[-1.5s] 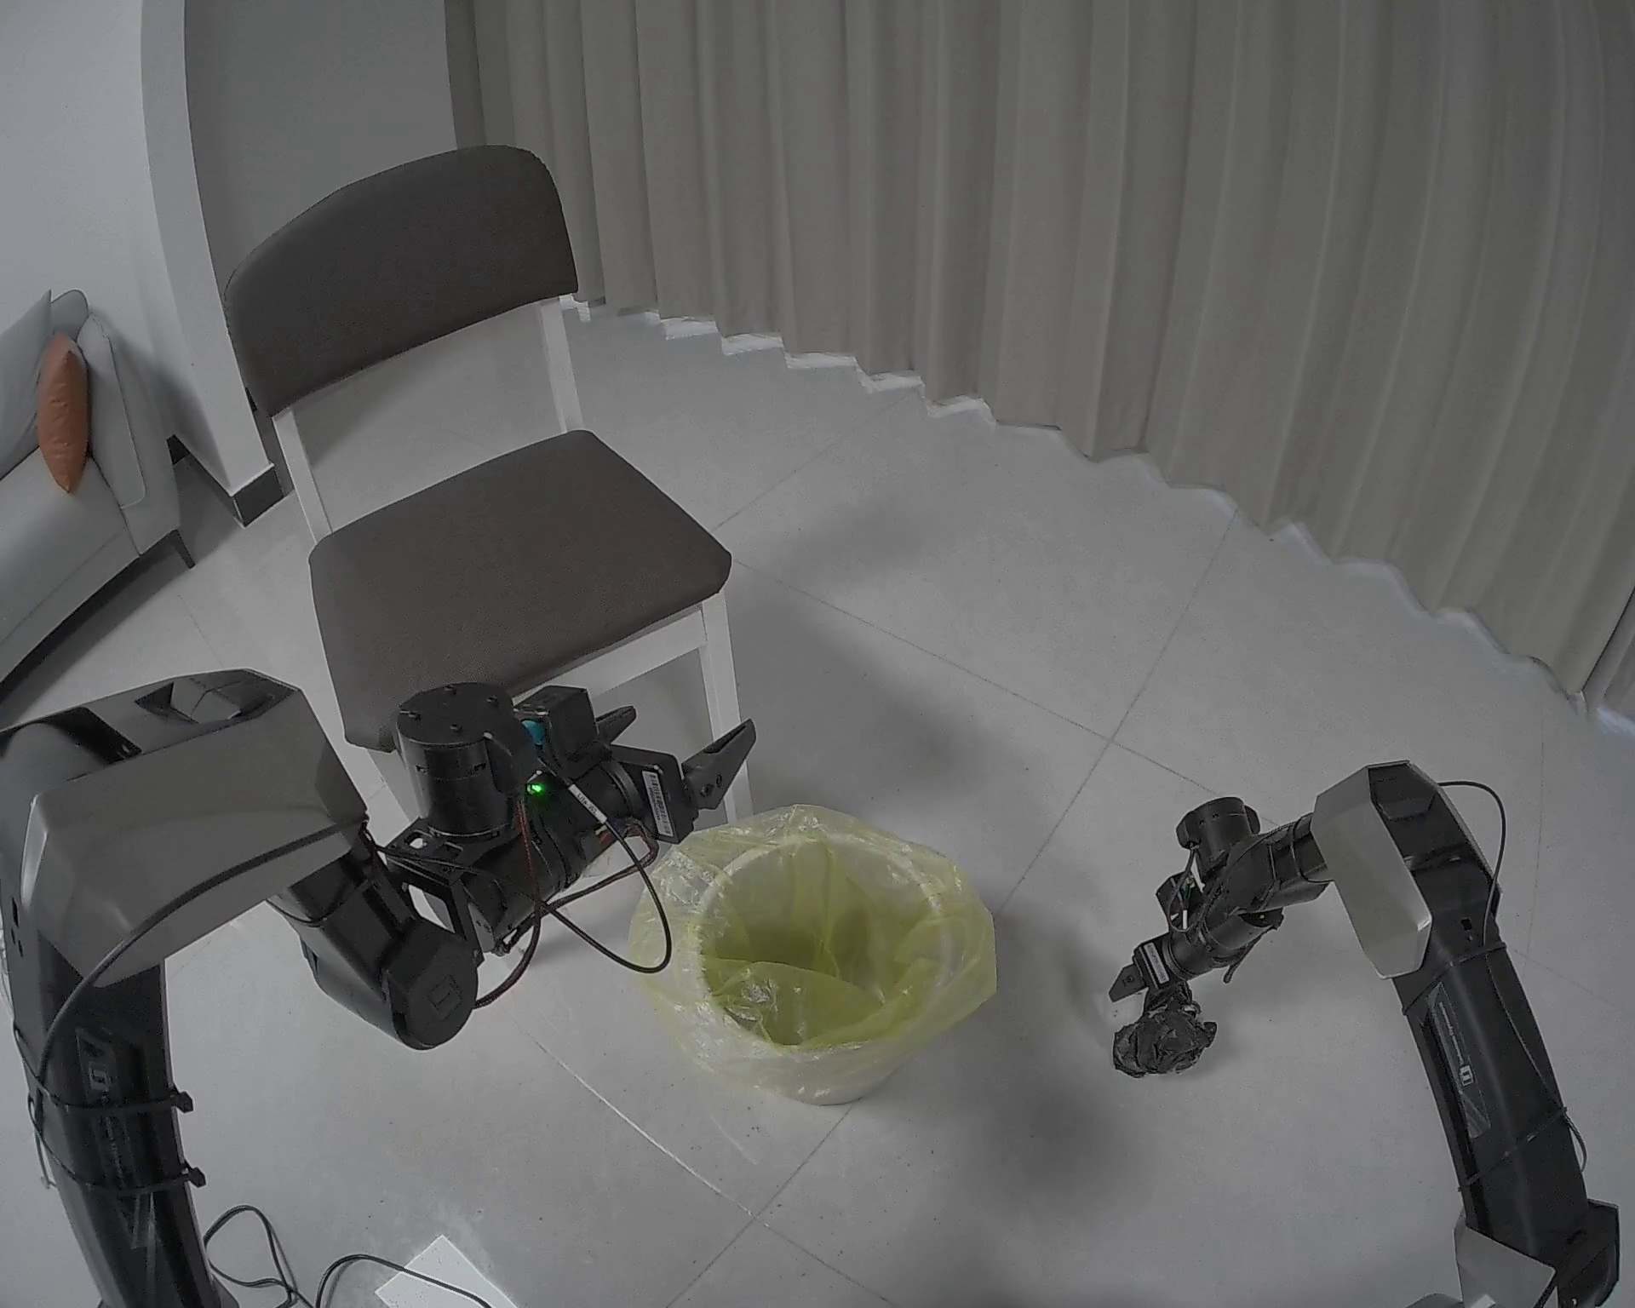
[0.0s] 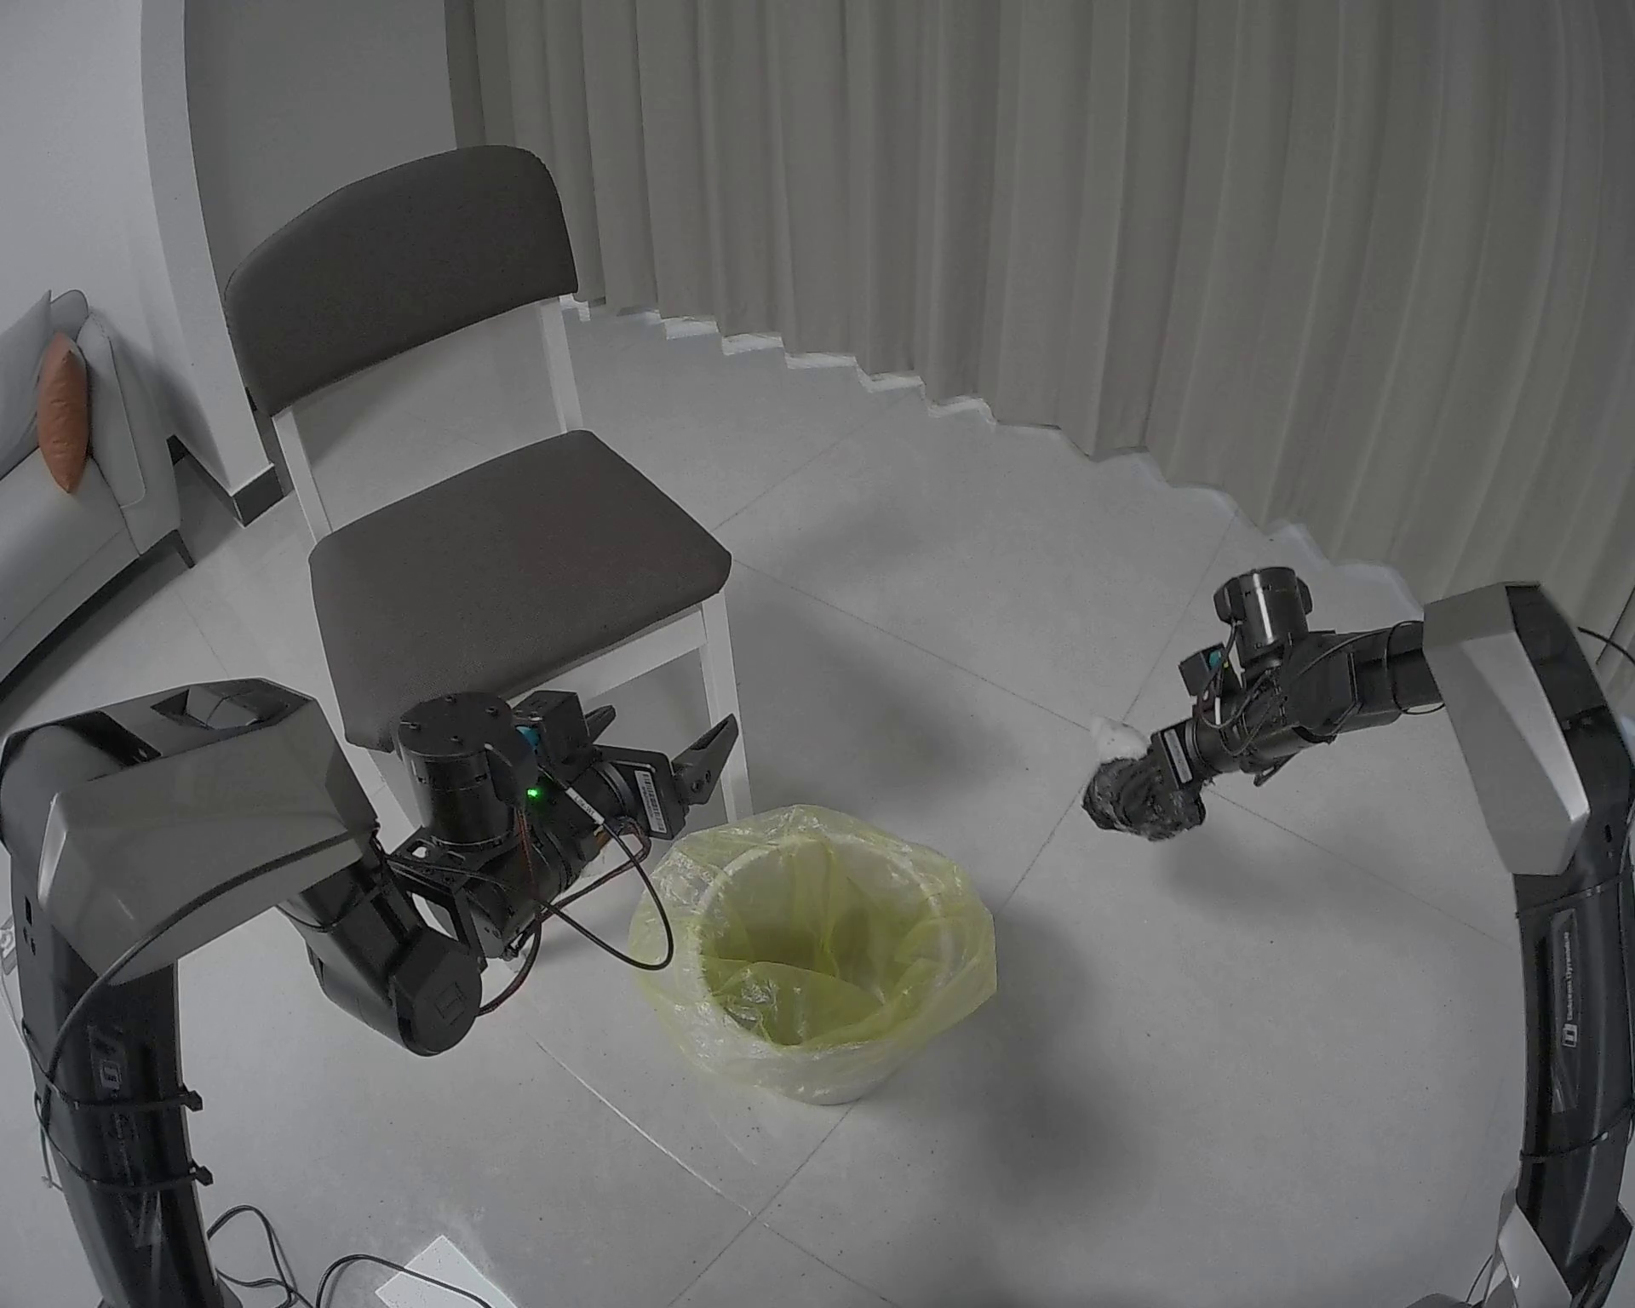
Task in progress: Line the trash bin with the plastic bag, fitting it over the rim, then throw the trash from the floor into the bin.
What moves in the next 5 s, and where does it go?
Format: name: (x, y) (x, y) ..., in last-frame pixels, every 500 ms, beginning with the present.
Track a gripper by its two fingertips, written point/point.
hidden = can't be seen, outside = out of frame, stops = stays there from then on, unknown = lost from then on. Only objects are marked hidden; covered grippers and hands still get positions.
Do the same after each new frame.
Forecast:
crumpled black plastic trash: (1137, 792) (994, 825) (851, 857) (860, 850) (876, 846) (853, 907) (833, 912) (846, 981) (841, 953) (830, 964) (823, 968)
robot's left gripper: (616, 716)/(733, 730) (577, 704)/(701, 712) (554, 699)/(680, 706) (555, 700)/(680, 707) (556, 703)/(681, 710) (554, 705)/(679, 712) (555, 707)/(681, 715) (557, 706)/(683, 714) (560, 711)/(685, 719) (563, 721)/(687, 731) (564, 726)/(689, 735)
robot's right gripper: (1163, 764)/(1167, 762) (962, 718)/(967, 714) (863, 798)/(868, 794) (906, 796)/(910, 793) (897, 809)/(902, 806) (875, 864)/(879, 861) (845, 879)/(849, 876) (874, 958)/(878, 954) (850, 924)/(864, 913) (823, 925)/(909, 862) (935, 880)/(1018, 829)

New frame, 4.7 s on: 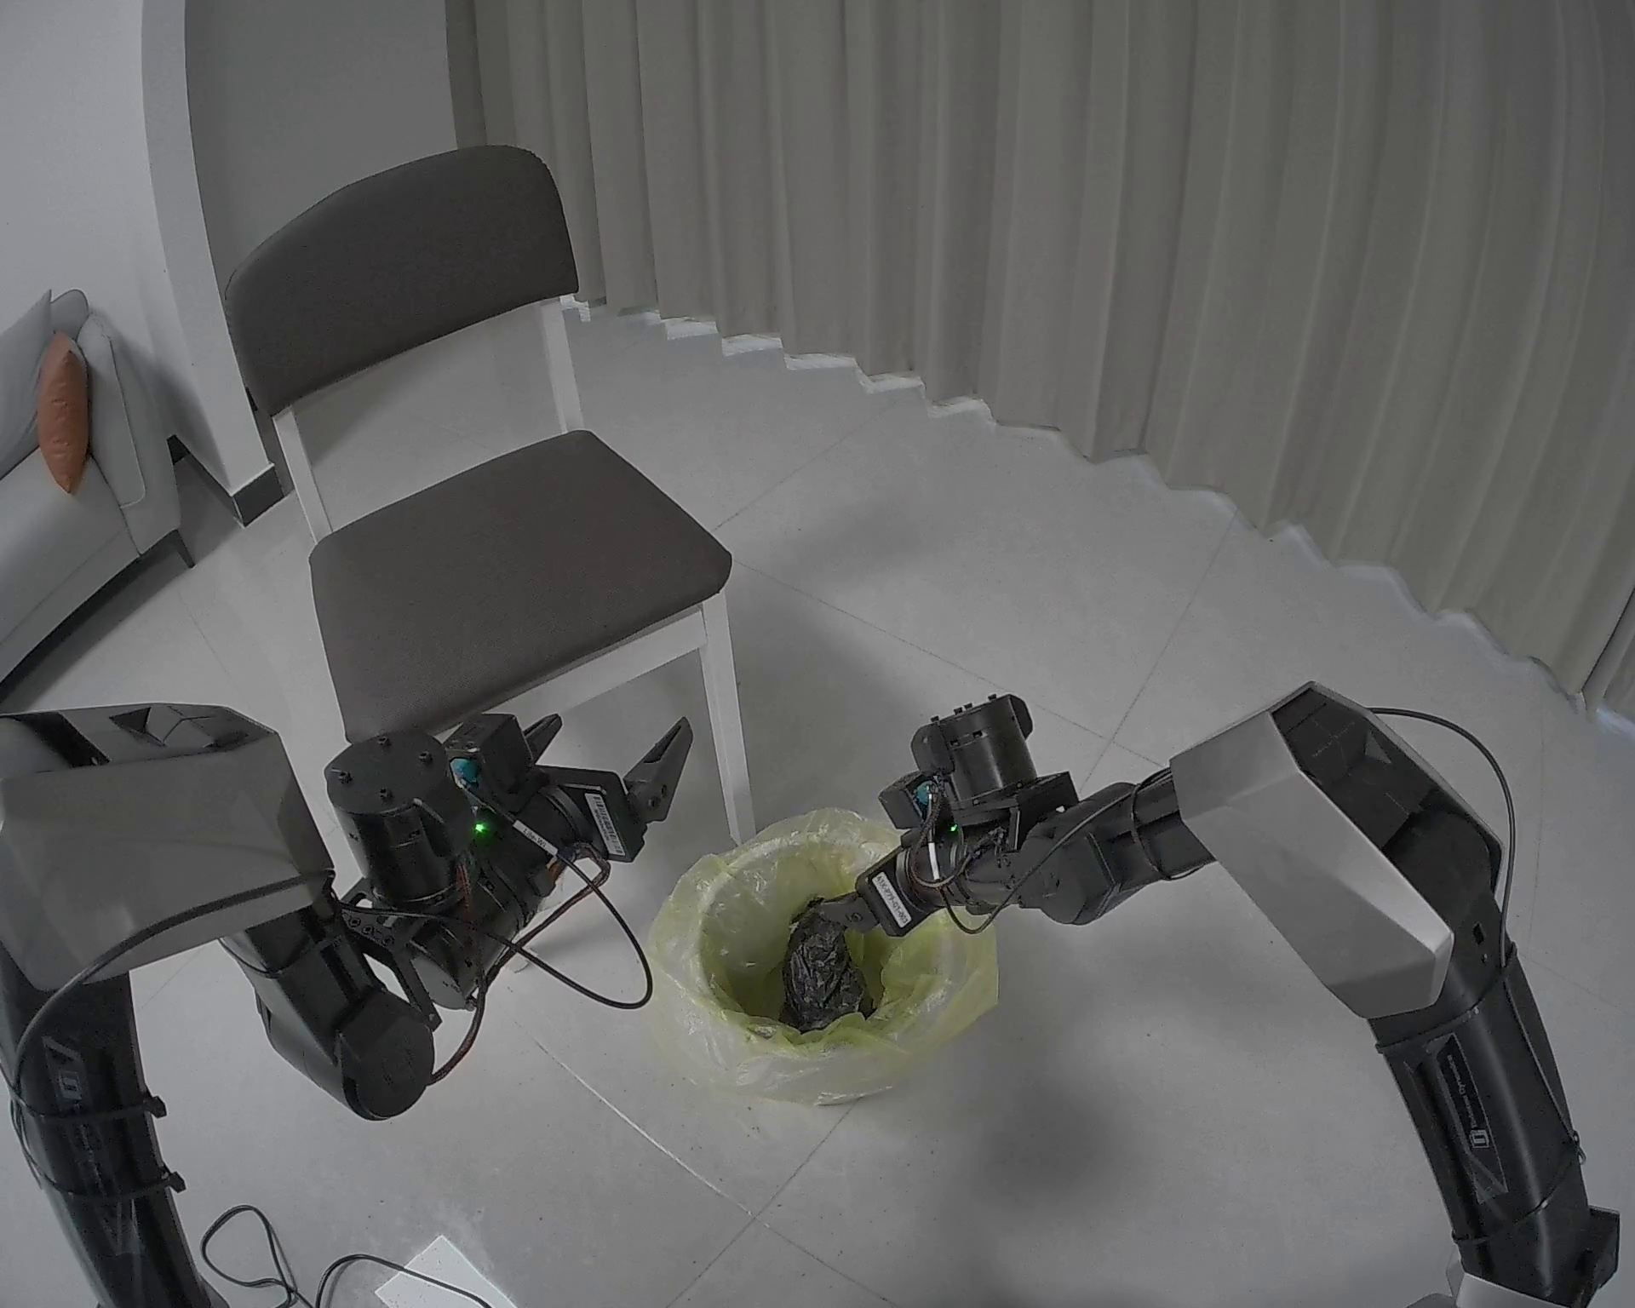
robot's left gripper: (563, 724)/(687, 734) (565, 728)/(690, 738) (567, 741)/(690, 751) (565, 743)/(687, 753) (543, 731)/(667, 736) (457, 758)/(590, 767) (263, 797)/(393, 820) (76, 958)/(160, 1020) (43, 1072)/(137, 1144) (80, 1096)/(193, 1150) (83, 1098)/(196, 1152)
robot's right gripper: (844, 897)/(931, 838) (960, 869)/(1042, 823) (972, 930)/(1050, 885) (981, 949)/(1059, 906) (1018, 804)/(1105, 763) (1157, 714)/(1257, 676) (1410, 715)/(1501, 682) (1609, 958)/outside (1594, 1070)/outside (1563, 1076)/outside (1567, 1070)/outside

